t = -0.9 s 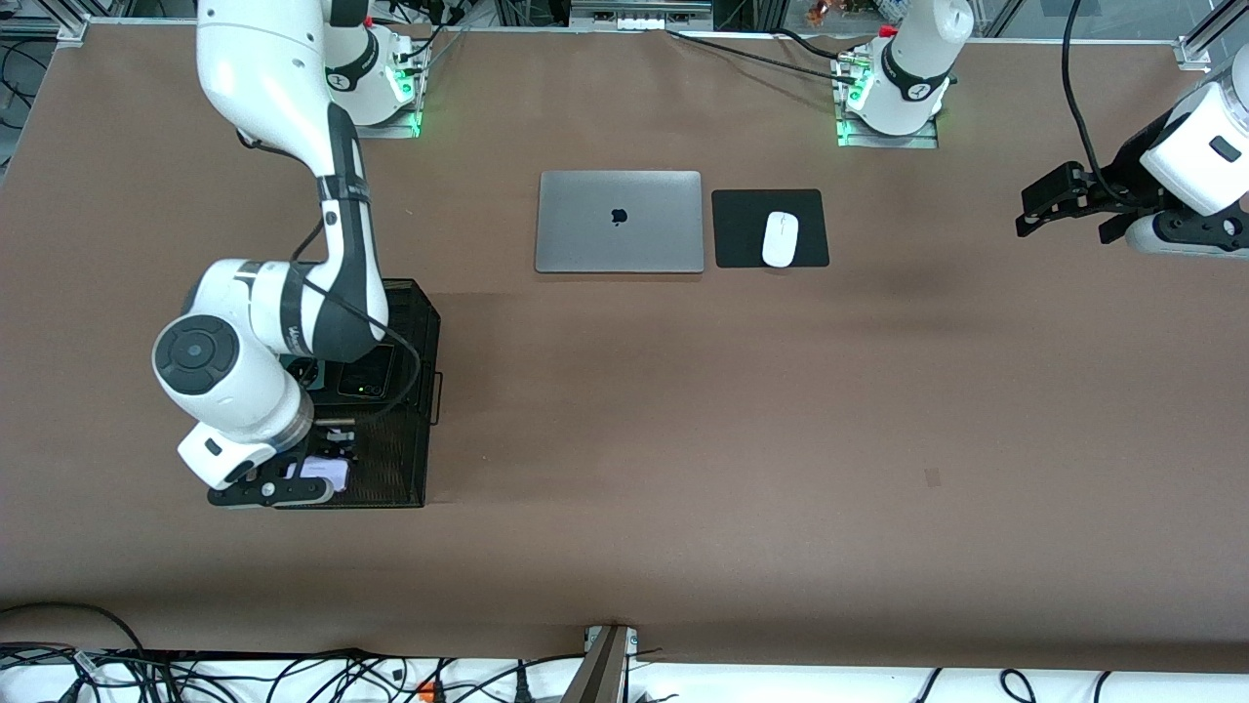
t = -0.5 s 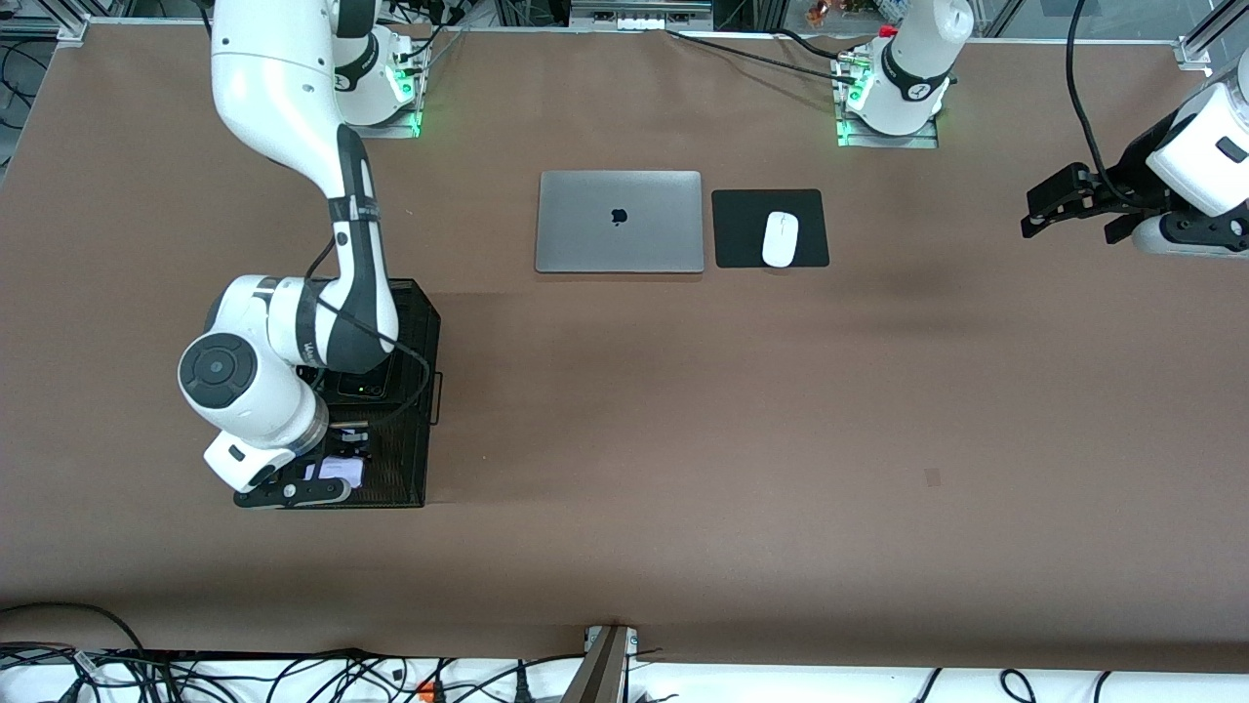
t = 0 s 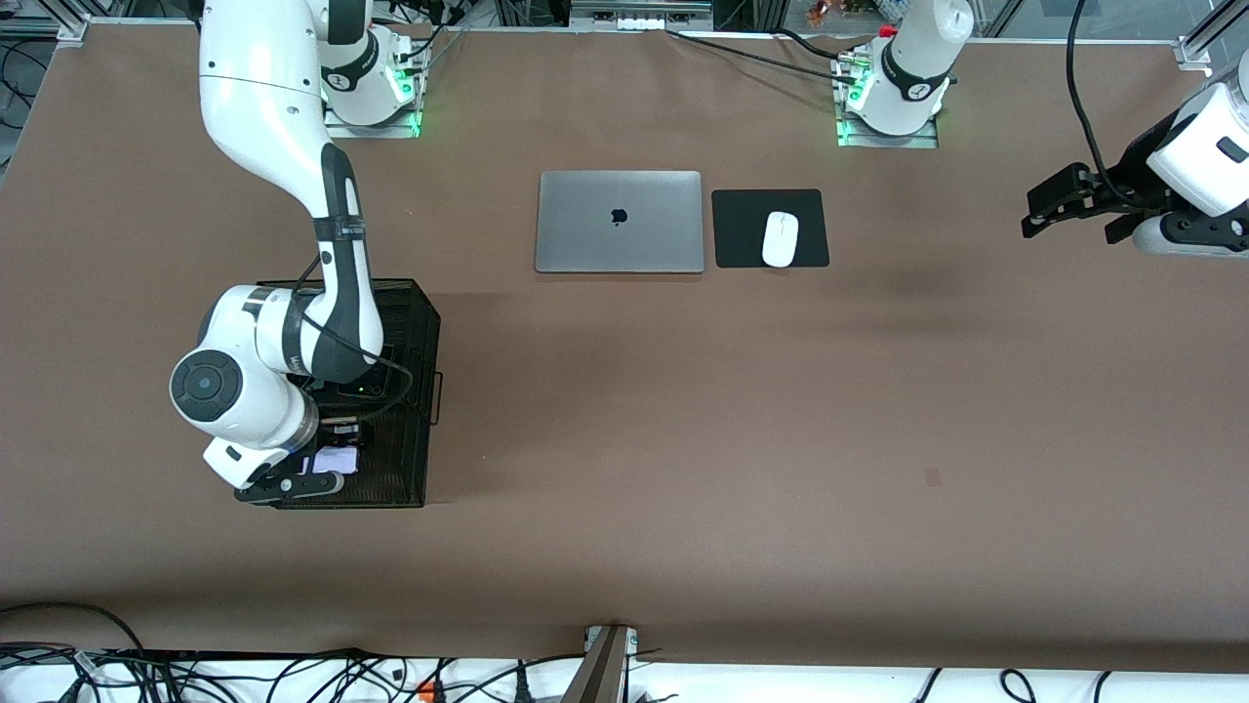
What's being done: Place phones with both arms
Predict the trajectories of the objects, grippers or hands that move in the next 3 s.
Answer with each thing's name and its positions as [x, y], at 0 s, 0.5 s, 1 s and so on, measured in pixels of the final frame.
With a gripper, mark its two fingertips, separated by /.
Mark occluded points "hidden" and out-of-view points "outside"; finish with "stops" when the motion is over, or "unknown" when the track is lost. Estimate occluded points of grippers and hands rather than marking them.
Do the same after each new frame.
robot's right gripper: [309, 450]/[360, 445] [312, 450]/[369, 445] [298, 445]/[357, 439] [239, 396]/[305, 388] [221, 374]/[288, 373] [181, 362]/[252, 360] [180, 348]/[251, 349]

